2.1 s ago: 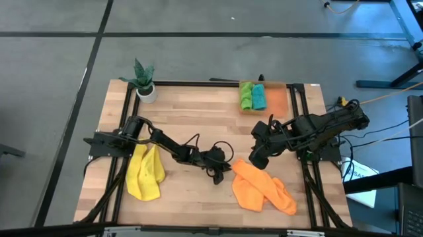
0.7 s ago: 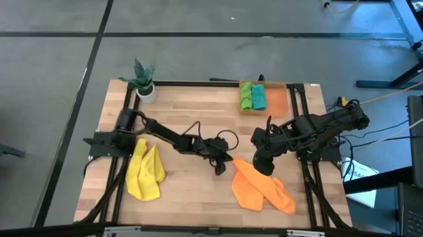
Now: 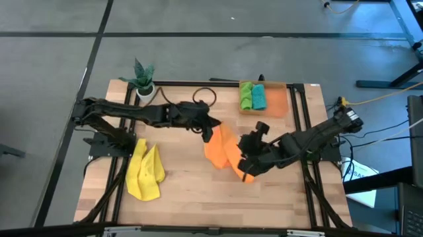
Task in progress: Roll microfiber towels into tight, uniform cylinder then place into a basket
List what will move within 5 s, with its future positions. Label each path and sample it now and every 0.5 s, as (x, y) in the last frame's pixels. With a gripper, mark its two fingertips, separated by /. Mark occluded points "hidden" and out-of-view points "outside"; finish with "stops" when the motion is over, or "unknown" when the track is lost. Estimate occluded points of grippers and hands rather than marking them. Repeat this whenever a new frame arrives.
orange microfiber towel: (228, 151) (222, 147) (221, 145) (219, 143) (213, 136) (205, 128) (201, 123) (202, 122) (200, 119) stops
robot's left gripper: (221, 123)/(221, 123) (220, 122)/(220, 122) (220, 121)/(220, 121) (219, 120)/(219, 120) (211, 107)/(211, 107) (201, 96)/(201, 96) (199, 93)/(199, 93) (198, 89)/(198, 89) (196, 88)/(196, 88) stops
robot's right gripper: (238, 145)/(241, 138) (220, 135)/(225, 129) (215, 132)/(221, 127) (216, 127)/(222, 122) (216, 127)/(222, 122) (216, 137)/(221, 131) (202, 141)/(207, 135) (196, 147)/(201, 141) (197, 150)/(201, 145) (194, 146)/(198, 141) (188, 141)/(192, 135)

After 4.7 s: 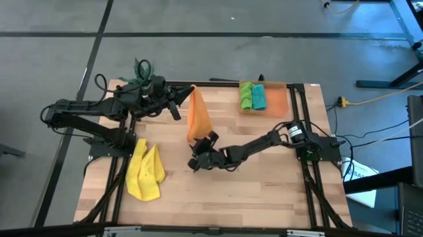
orange microfiber towel: (198, 118) (198, 117) (198, 115) (197, 114) (197, 114) (198, 118) (198, 129) (198, 140) (197, 143) (196, 142) (194, 139)
robot's left gripper: (194, 87)/(194, 87) (194, 87)/(194, 87) (192, 81)/(192, 81) (193, 82)/(193, 82) (193, 84)/(193, 84) (196, 97)/(196, 97) (196, 112)/(196, 112) (194, 121)/(194, 121) (192, 120)/(192, 120) stops
robot's right gripper: (190, 145)/(194, 140) (188, 138)/(192, 133) (186, 139)/(190, 134) (185, 140)/(190, 135) (185, 125)/(191, 120) (193, 121)/(200, 118) (192, 130)/(200, 125) (193, 131)/(201, 127) (193, 132)/(201, 128) (193, 129)/(201, 125) (194, 127)/(201, 123)

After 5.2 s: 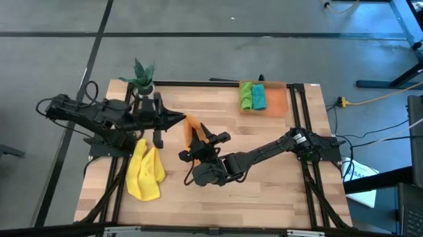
orange microfiber towel: (193, 137) (187, 131) (182, 125) (176, 113) (167, 107) (168, 106) (174, 102) stops
robot's left gripper: (186, 115)/(186, 115) (177, 107)/(177, 107) (174, 96)/(174, 96) (161, 78)/(161, 78) (152, 67)/(152, 67) (157, 59)/(157, 59) (162, 61)/(162, 61) (161, 61)/(161, 61) (161, 65)/(161, 65) stops
robot's right gripper: (194, 127)/(201, 123) (194, 127)/(201, 123) (187, 139)/(192, 133) (190, 141)/(194, 135) (178, 146)/(179, 139) (174, 136)/(178, 130) (173, 134)/(176, 128) (174, 134)/(177, 129) (176, 126)/(181, 121) (182, 122)/(186, 118) (180, 125)/(185, 120)

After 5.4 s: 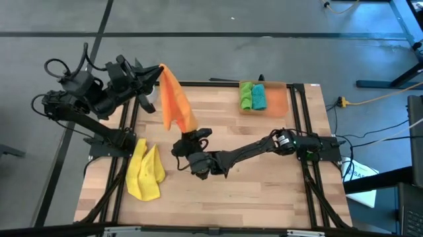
orange microfiber towel: (176, 101) (184, 110) (190, 123) (180, 122) (174, 123) (182, 130) (187, 140) (187, 137) (191, 127) (188, 130) (187, 133)
robot's left gripper: (164, 66)/(164, 66) (168, 78)/(168, 78) (165, 93)/(165, 93) (163, 102)/(163, 102) (174, 95)/(174, 95) (191, 112)/(191, 112) (176, 121)/(176, 121) (183, 108)/(183, 108) (186, 99)/(186, 99) (184, 110)/(184, 110) (180, 113)/(180, 113)
robot's right gripper: (183, 123)/(186, 121) (192, 124)/(192, 124) (199, 130)/(200, 130) (201, 129)/(201, 129) (203, 121)/(203, 121) (204, 128)/(204, 127) (197, 130)/(197, 128) (191, 139)/(191, 132) (191, 123)/(194, 117) (192, 128)/(194, 122) (193, 134)/(194, 127)

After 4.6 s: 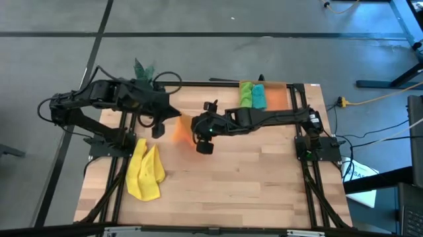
orange microfiber towel: (187, 131) (187, 132) (186, 129) (191, 127) (195, 125) (196, 122) (190, 117) (185, 114) (184, 122) (191, 127) (201, 128)
robot's left gripper: (182, 114)/(182, 114) (181, 108)/(181, 108) (193, 109)/(193, 109) (194, 111)/(194, 111) (196, 107)/(196, 107) (192, 96)/(192, 96) (183, 85)/(183, 85) (177, 80)/(177, 80) (174, 89)/(174, 89) (164, 104)/(164, 104) (165, 111)/(165, 111)
robot's right gripper: (193, 131)/(194, 124) (192, 135)/(193, 129) (188, 128)/(192, 122) (191, 122)/(197, 118) (198, 122)/(204, 118) (200, 125)/(206, 121) (201, 125)/(206, 121) (202, 125)/(205, 122) (211, 127)/(211, 127) (229, 118)/(229, 118) (233, 111)/(233, 111)

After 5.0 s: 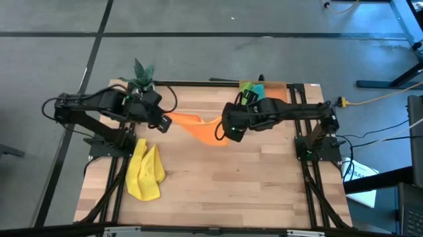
orange microfiber towel: (201, 128) (202, 130) (204, 132) (204, 136) (203, 143) (202, 136) (201, 113) (196, 110) (192, 102) (194, 112) (199, 136)
robot's left gripper: (165, 111)/(165, 111) (161, 90)/(161, 90) (165, 121)/(165, 121) (170, 149)/(170, 149) (167, 162)/(167, 162) (175, 136)/(175, 136) (167, 94)/(167, 94) (160, 91)/(160, 91) (151, 81)/(151, 81) (158, 117)/(158, 117) (159, 146)/(159, 146)
robot's right gripper: (233, 111)/(233, 111) (232, 87)/(232, 87) (232, 122)/(232, 122) (233, 152)/(233, 152) (237, 163)/(237, 163) (235, 134)/(235, 134) (236, 99)/(236, 98) (232, 101)/(232, 100) (231, 88)/(231, 88) (232, 124)/(232, 124) (237, 155)/(237, 155)

